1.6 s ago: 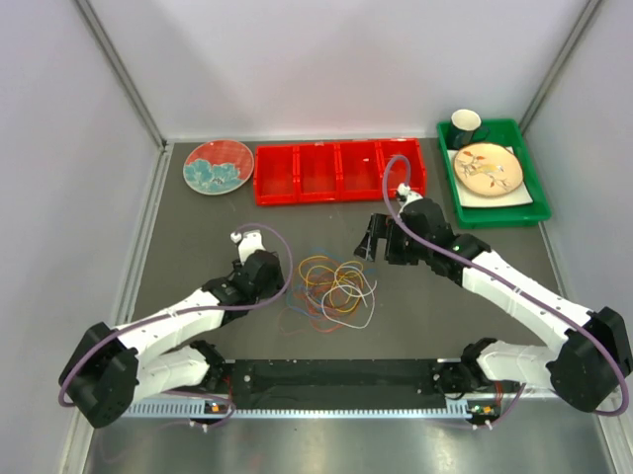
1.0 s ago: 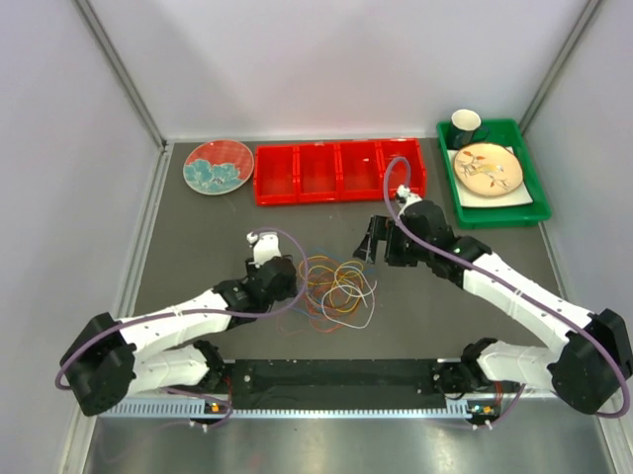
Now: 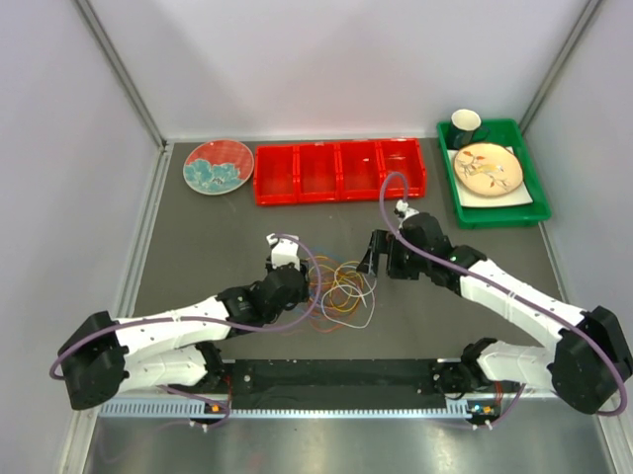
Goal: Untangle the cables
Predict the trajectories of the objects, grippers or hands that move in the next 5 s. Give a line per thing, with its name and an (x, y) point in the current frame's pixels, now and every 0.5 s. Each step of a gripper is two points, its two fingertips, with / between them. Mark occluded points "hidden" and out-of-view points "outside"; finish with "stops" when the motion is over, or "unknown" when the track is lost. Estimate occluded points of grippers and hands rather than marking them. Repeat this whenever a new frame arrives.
blue cable: (324, 280) (324, 280) (324, 280) (324, 280) (324, 280) (325, 278) (331, 250) (345, 193) (366, 153) (371, 153) (373, 186)
dark brown cable: (334, 281) (334, 281) (334, 281) (334, 281) (334, 281) (334, 281) (335, 279) (336, 273) (341, 264) (341, 264) (338, 270)
robot's left gripper: (293, 277)/(308, 279) (283, 277)/(298, 277) (297, 290)/(312, 289) (291, 288)/(308, 288) (285, 287)/(305, 285) stops
robot's right gripper: (358, 269)/(386, 271) (332, 265)/(360, 264) (344, 265)/(375, 264) (324, 252)/(351, 246) (319, 256)/(344, 248) (327, 250)/(327, 250) (322, 207)/(322, 207) (353, 130)/(353, 130) (373, 87)/(373, 87) (405, 42)/(405, 42) (382, 161)/(382, 161)

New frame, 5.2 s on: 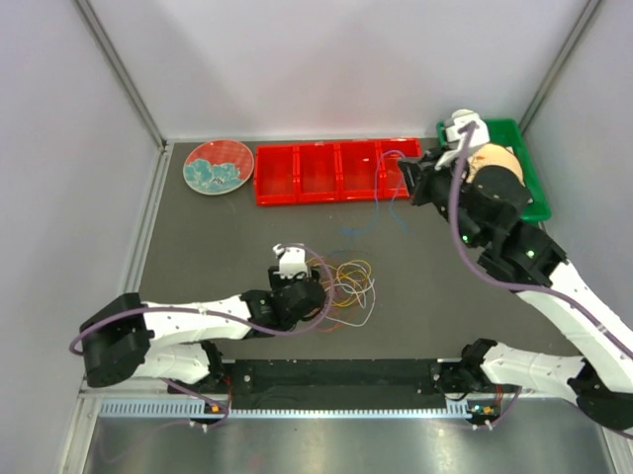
blue cable: (381, 198) (392, 223) (399, 231) (407, 241) (412, 223) (413, 184) (413, 148) (407, 127) (398, 150) (399, 165) (399, 169)
dark brown cable: (338, 270) (338, 270) (338, 270) (330, 250) (323, 257) (322, 265) stops
robot's left gripper: (293, 286)/(318, 286) (318, 273)/(342, 276) (327, 261)/(342, 263) (325, 231)/(325, 231) (301, 251)/(301, 251) (304, 276)/(304, 276) stops
robot's right gripper: (401, 159)/(401, 159) (410, 191)/(410, 191) (415, 195)/(415, 195) (426, 202)/(426, 202) (425, 170)/(425, 170) (422, 86)/(422, 86) (428, 53)/(428, 53) (428, 61)/(428, 61) (410, 94)/(410, 94) (408, 122)/(408, 122) (407, 134)/(407, 134)

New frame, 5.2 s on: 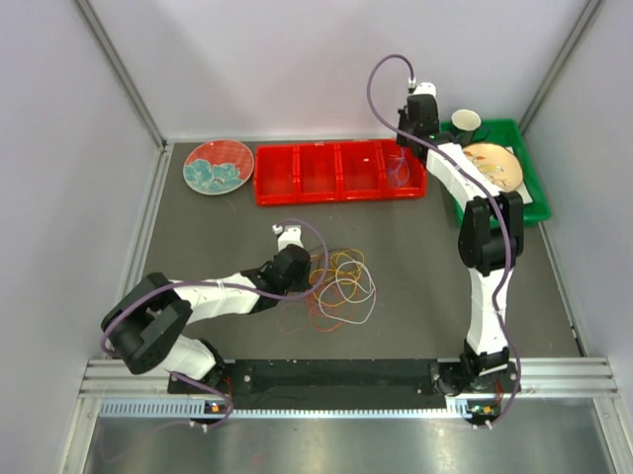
dark brown cable: (322, 266) (322, 266) (322, 266) (322, 266) (323, 264) (330, 243) (332, 212) (329, 213) (334, 209) stops
robot's left gripper: (308, 276)/(308, 276) (308, 276)/(308, 276) (308, 276)/(308, 276) (308, 275)/(308, 275) (308, 275)/(308, 275) (319, 249)/(319, 249) (314, 169)/(314, 169) (311, 187)/(311, 187) (315, 191)/(315, 191) (319, 196)/(319, 196) (319, 194)/(319, 194)
robot's right gripper: (403, 136)/(403, 136) (400, 156)/(403, 157) (392, 129)/(422, 134) (365, 225)/(393, 225) (368, 289)/(393, 289) (366, 291)/(390, 291) (362, 260)/(385, 258) (362, 248)/(380, 238) (344, 232)/(365, 226) (332, 229)/(353, 224) (325, 224)/(343, 220)

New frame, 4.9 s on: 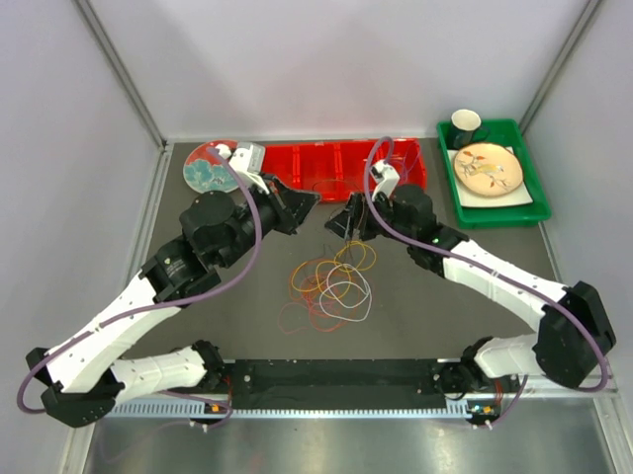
dark brown cable: (337, 209) (327, 203) (324, 205) (324, 203) (339, 165) (352, 131) (359, 118) (362, 114) (367, 128) (368, 136) (367, 142)
yellow cable: (334, 267) (334, 267) (334, 267) (337, 261) (342, 252) (346, 245) stops
robot's left gripper: (319, 195)/(319, 195) (307, 180)/(307, 180) (288, 186)/(288, 186) (310, 239)/(310, 239) (326, 240)/(326, 240) (316, 261)/(320, 261) (290, 281)/(295, 281) (287, 276)/(291, 275) stops
robot's right gripper: (326, 224)/(344, 220) (322, 220)/(330, 218) (326, 212)/(326, 212) (350, 128)/(350, 128) (355, 109)/(355, 109) (370, 41)/(370, 41) (379, 35)/(379, 35) (380, 41)/(380, 41) (380, 64)/(380, 64) (379, 80)/(379, 80) (375, 90)/(375, 90)

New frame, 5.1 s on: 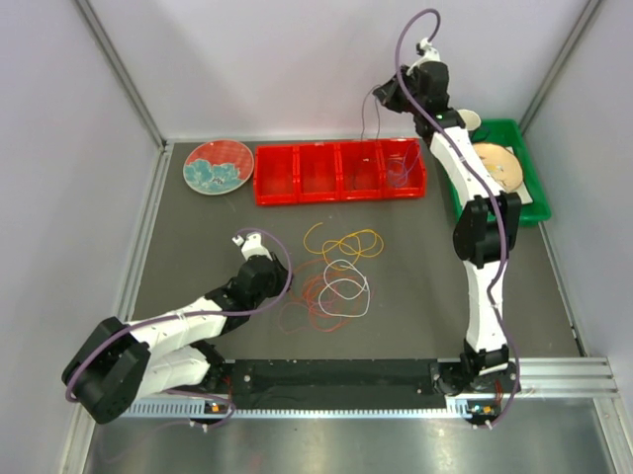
dark brown cable: (367, 143) (358, 153) (361, 173) stops
robot's left gripper: (289, 276)/(292, 275) (289, 276)/(291, 275) (289, 275)/(291, 274) (288, 275)/(291, 274) (288, 275)/(291, 274) (284, 279)/(299, 275) (291, 283)/(305, 281) (296, 288)/(312, 288) (307, 290)/(315, 290) (298, 295)/(311, 293) (298, 302)/(309, 301)
robot's right gripper: (373, 93)/(373, 93) (363, 115)/(363, 115) (368, 151)/(368, 151) (366, 155)/(374, 157) (364, 143)/(384, 147) (365, 189)/(386, 191) (375, 258)/(395, 260) (375, 279)/(394, 283) (366, 286)/(385, 288) stops

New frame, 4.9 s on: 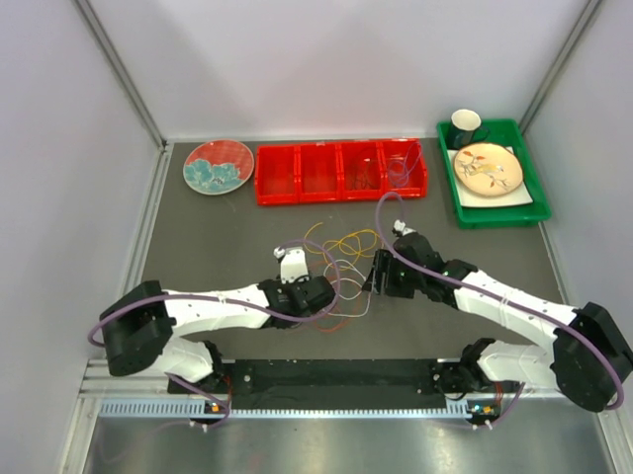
yellow cable: (346, 245) (346, 245) (346, 245) (346, 245) (346, 245) (346, 245) (346, 245) (357, 254) stops
white cable: (344, 289) (344, 289) (344, 289) (344, 289) (345, 289) (345, 289) (348, 285) (378, 296) (384, 302) stops
pink cable: (310, 308) (310, 308) (310, 308) (310, 307) (312, 291) (296, 259) (278, 224) (271, 195) (271, 189) (273, 189) (276, 191)
robot's left gripper: (296, 301)/(308, 300) (300, 303)/(312, 302) (307, 302)/(310, 302) (307, 299)/(307, 299) (303, 278)/(303, 278) (285, 244)/(285, 244) (255, 209)/(255, 209) (238, 177)/(238, 177) (226, 143)/(226, 143) (249, 166)/(249, 166) (251, 167)/(251, 167)
robot's right gripper: (364, 288)/(383, 290) (363, 289)/(382, 291) (362, 288)/(381, 291) (361, 289)/(380, 291) (358, 293)/(377, 295) (349, 295)/(369, 296) (365, 293)/(368, 293) (398, 304)/(398, 304) (397, 300)/(428, 306) (349, 266)/(374, 262) (329, 272)/(351, 266)

